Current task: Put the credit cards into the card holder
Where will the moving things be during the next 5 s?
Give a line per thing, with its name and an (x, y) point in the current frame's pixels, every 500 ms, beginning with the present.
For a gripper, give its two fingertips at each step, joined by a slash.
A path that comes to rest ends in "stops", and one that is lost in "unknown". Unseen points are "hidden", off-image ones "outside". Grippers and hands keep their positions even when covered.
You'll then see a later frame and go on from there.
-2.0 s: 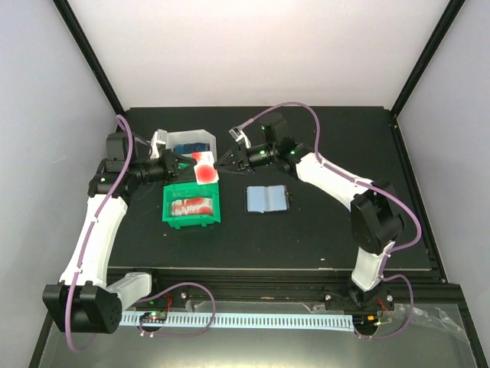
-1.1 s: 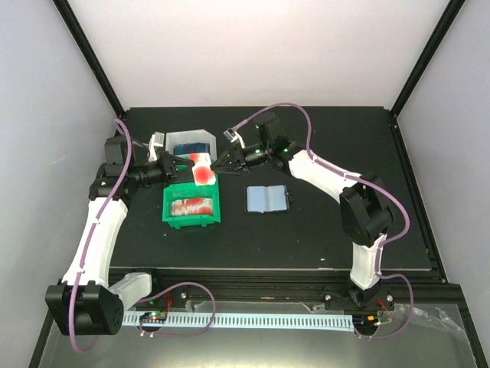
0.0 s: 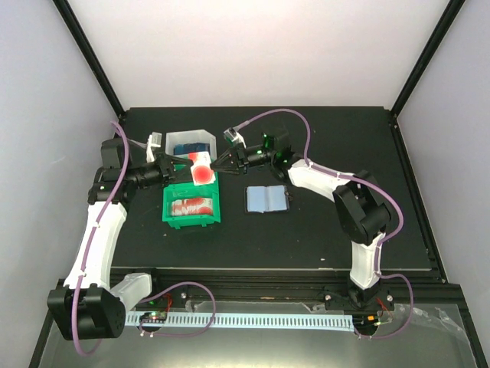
white card with red circles: (202, 169) (203, 166) (203, 164) (202, 165) (199, 171) (191, 181) (178, 192) (179, 196) (204, 190) (230, 180) (244, 173)
card with red striped back: (201, 167) (202, 164) (203, 162) (202, 163) (202, 163) (201, 170) (198, 194) (202, 203) stops
left gripper: (193, 161)/(193, 163) (193, 158)/(193, 161) (194, 156)/(194, 159) (194, 158)/(194, 160) (191, 165)/(191, 167) (184, 175)/(184, 178) (173, 185)/(173, 188) (174, 188)/(174, 191) (198, 181)/(198, 184) (223, 171)/(223, 174) (234, 166)/(234, 169)
right gripper: (210, 165)/(213, 169) (211, 162)/(214, 167) (212, 158)/(215, 165) (211, 158)/(213, 164) (208, 159)/(210, 162) (206, 167)/(206, 170) (200, 191)/(202, 193) (203, 196)/(206, 200) (219, 181)/(222, 186) (235, 171)/(237, 175) (247, 169)/(248, 172)

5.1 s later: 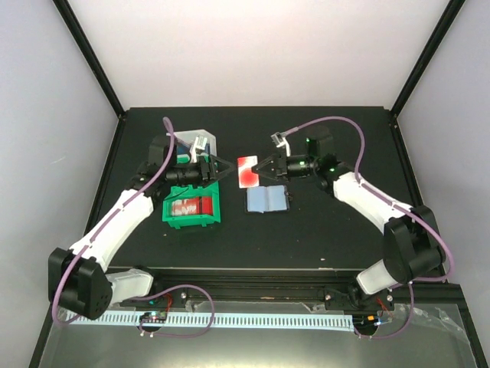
white card with red circles: (248, 172) (275, 188) (272, 190) (268, 198) (263, 199) (262, 197) (265, 193) (262, 196) (259, 198) stops
left gripper: (236, 166)/(236, 169) (260, 189)/(259, 192) (254, 200)/(253, 203) (250, 202)/(250, 205) stops
right gripper: (251, 168)/(252, 170) (277, 185)/(278, 187) (274, 186)/(274, 189) (270, 195)/(271, 197) (264, 195)/(265, 198) (264, 194)/(265, 196) (268, 191)/(268, 193) (265, 193)/(265, 196) (261, 195)/(262, 197) (257, 194)/(260, 197) (255, 190)/(262, 195)

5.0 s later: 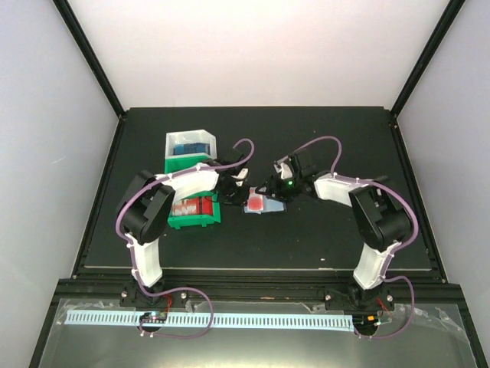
card with red striped back: (205, 205) (203, 205) (190, 208) (180, 209) (179, 209) (180, 209) (181, 209) (182, 209) (182, 209) (182, 208) (195, 195)
green and white card bin: (191, 179) (190, 179) (184, 179) (178, 178) stops
left gripper: (247, 203)/(247, 205) (237, 207)/(236, 210) (221, 208)/(219, 211) (203, 200)/(201, 203) (191, 197)/(189, 201) (187, 200)/(185, 204) (187, 201)/(183, 205) (187, 202)/(182, 207) (188, 204)/(182, 209) (183, 199)/(180, 203) (191, 185)/(190, 188)
right gripper: (255, 190)/(262, 195) (264, 182)/(273, 189) (268, 183)/(276, 190) (269, 185)/(278, 192) (267, 186)/(276, 193) (264, 185)/(272, 192) (263, 186)/(271, 192) (261, 188)/(270, 194) (260, 191)/(268, 196) (255, 185)/(263, 190) (244, 170)/(252, 177)

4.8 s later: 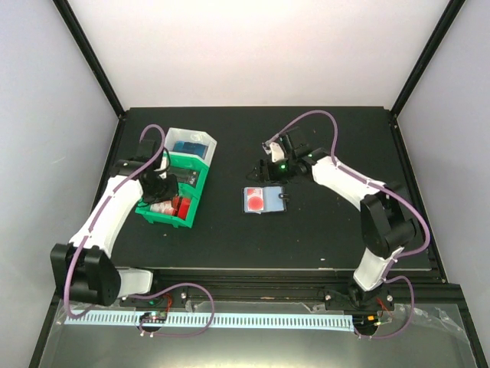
card with red striped back: (182, 207) (221, 170) (252, 188) (256, 191) (260, 194) (263, 196) (268, 201) (269, 198) (273, 197) stops
left gripper: (178, 193)/(176, 196) (216, 169)/(216, 171) (251, 186)/(251, 189) (255, 189)/(255, 192) (259, 192)/(259, 194) (262, 194)/(262, 197) (267, 200)/(267, 202) (269, 197)/(269, 199) (271, 196)/(271, 199) stops
right gripper: (247, 176)/(255, 181) (240, 160)/(247, 168) (270, 189)/(273, 194) (273, 196)/(276, 201) (276, 203)/(278, 207) (277, 205)/(279, 210) (277, 205)/(279, 210) (277, 205)/(279, 209) (276, 201)/(279, 206) (276, 197)/(278, 201) (276, 196)/(278, 200)

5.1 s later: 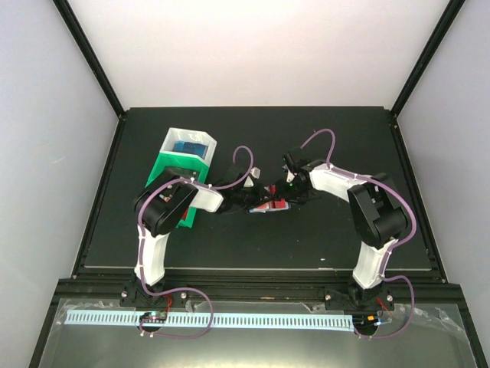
white card with red circles: (260, 199) (262, 200) (263, 202) (264, 202) (265, 201) (262, 200) (265, 199) (268, 199) stops
card with red striped back: (277, 196) (281, 199) (282, 202) (284, 202) (286, 201) (282, 203) (285, 203) (287, 205) (289, 207) stops
card holder with blue sleeves: (269, 198) (271, 200) (273, 202) (274, 202) (275, 202) (272, 202) (274, 202) (277, 203) (279, 205) stops
left gripper: (274, 196)/(274, 199) (278, 199)/(278, 201) (282, 201)/(281, 204) (288, 202)/(286, 206) (290, 202)/(288, 206) (288, 202)/(286, 206) (289, 200)/(286, 204) (287, 200)/(284, 204) (287, 196)/(284, 200) (277, 186)/(274, 190) (273, 194)/(271, 197)
right gripper: (276, 195)/(278, 200) (278, 196)/(281, 201) (282, 198)/(285, 202) (286, 198)/(289, 202) (291, 196)/(295, 202) (292, 197)/(296, 203) (290, 199)/(295, 204) (291, 195)/(296, 202) (291, 194)/(296, 200) (289, 196)/(294, 201) (288, 200)/(294, 205)

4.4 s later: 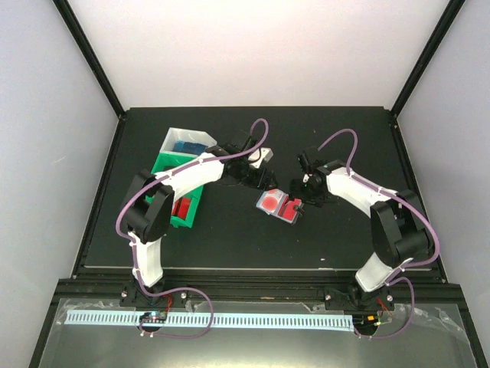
left gripper: (278, 185)/(275, 189) (274, 192)/(271, 196) (270, 200)/(269, 203) (269, 200)/(268, 203) (269, 200)/(267, 203) (269, 201)/(268, 204) (269, 201)/(268, 204) (271, 202)/(269, 205) stops

